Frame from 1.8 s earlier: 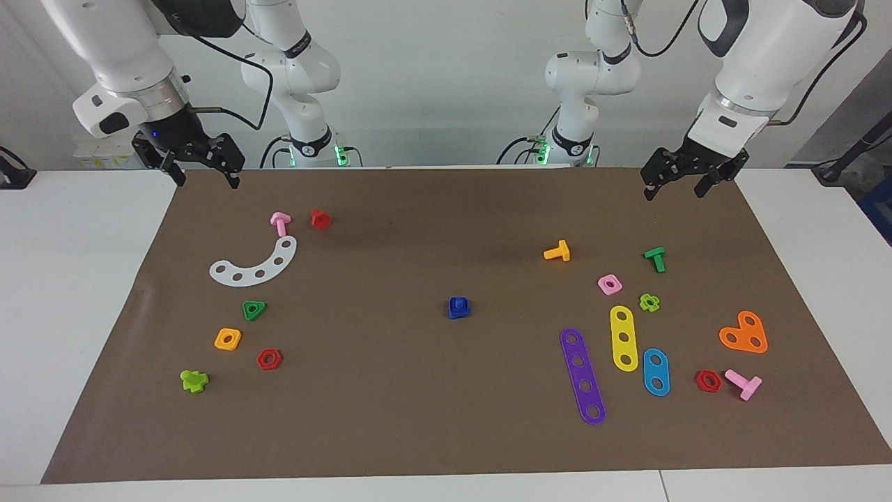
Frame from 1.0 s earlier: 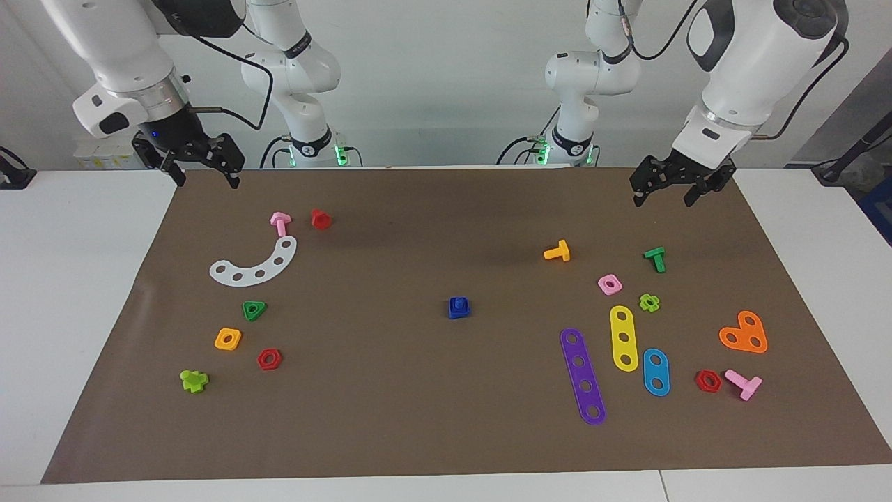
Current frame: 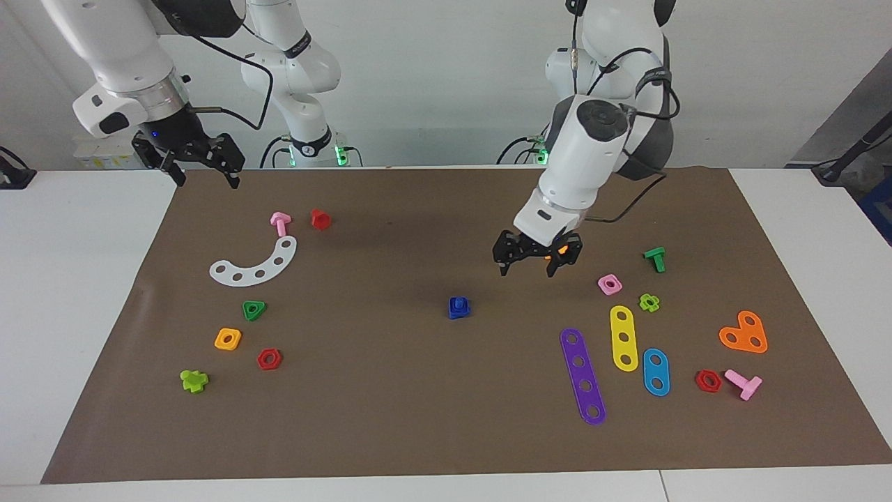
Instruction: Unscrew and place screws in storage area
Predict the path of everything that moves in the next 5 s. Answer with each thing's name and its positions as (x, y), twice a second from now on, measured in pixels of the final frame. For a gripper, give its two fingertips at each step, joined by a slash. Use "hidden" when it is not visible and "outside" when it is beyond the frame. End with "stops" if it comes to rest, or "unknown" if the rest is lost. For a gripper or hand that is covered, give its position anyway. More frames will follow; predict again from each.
blue square nut: (459, 304) (459, 304) (459, 304) (459, 304) (459, 304) (459, 304) (461, 305) (463, 305) (461, 305) (460, 300) (479, 301)
robot's left gripper: (503, 273)/(545, 274) (450, 298)/(489, 301) (443, 300)/(480, 304) (441, 307)/(477, 312) (443, 308)/(477, 313) (448, 305)/(478, 309) (450, 305)/(475, 308) (452, 306)/(472, 308) (452, 307)/(471, 309) (451, 302)/(470, 304) (460, 300)/(480, 301)

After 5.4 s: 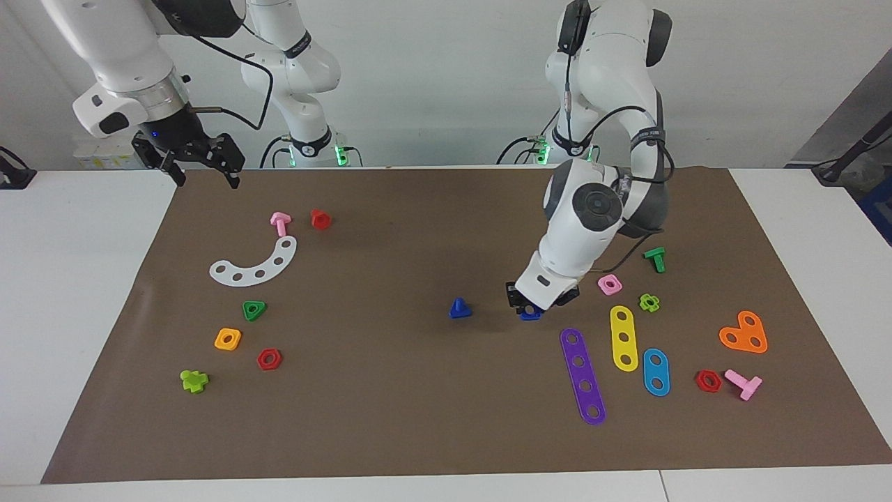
blue square nut: (530, 312) (553, 296) stops
robot's left gripper: (517, 309)/(537, 309) (543, 293)/(561, 294) (538, 290)/(562, 292) (560, 288)/(598, 289) (633, 249)/(672, 247) (654, 214)/(698, 213) stops
robot's right gripper: (184, 183)/(235, 185) (184, 183)/(235, 185) (184, 183)/(235, 185) (184, 183)/(235, 185) (184, 183)/(235, 185) (184, 183)/(235, 185) (192, 187)/(242, 186) (326, 235)/(373, 231) (442, 292)/(483, 289) (448, 302)/(476, 301) (449, 305)/(466, 304)

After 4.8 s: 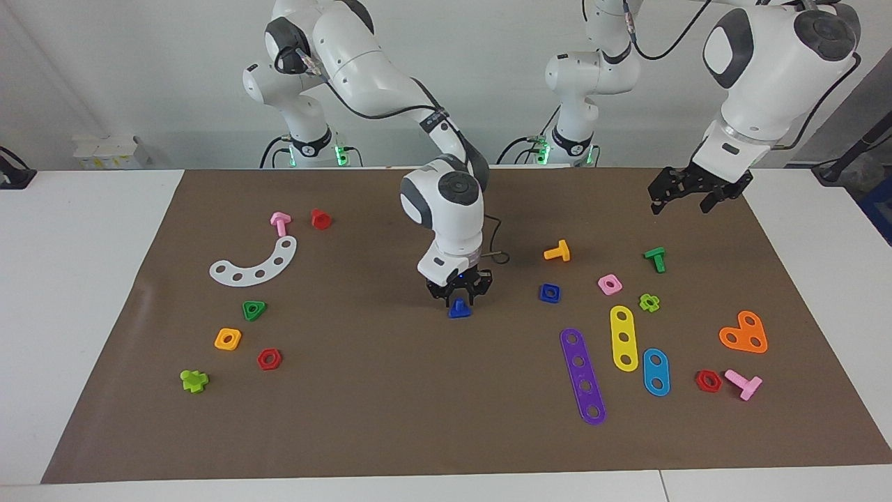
blue triangular-head screw: (460, 308) (460, 309) (373, 307) (284, 309) stops
robot's right gripper: (447, 305)/(469, 303) (454, 305)/(462, 304) (378, 304)/(387, 304) (269, 303)/(277, 302) (274, 307)/(282, 306) (260, 309)/(289, 306) (204, 252)/(252, 251) (167, 177)/(216, 180) (175, 183)/(223, 185) (184, 178)/(232, 179) (183, 177)/(231, 179)

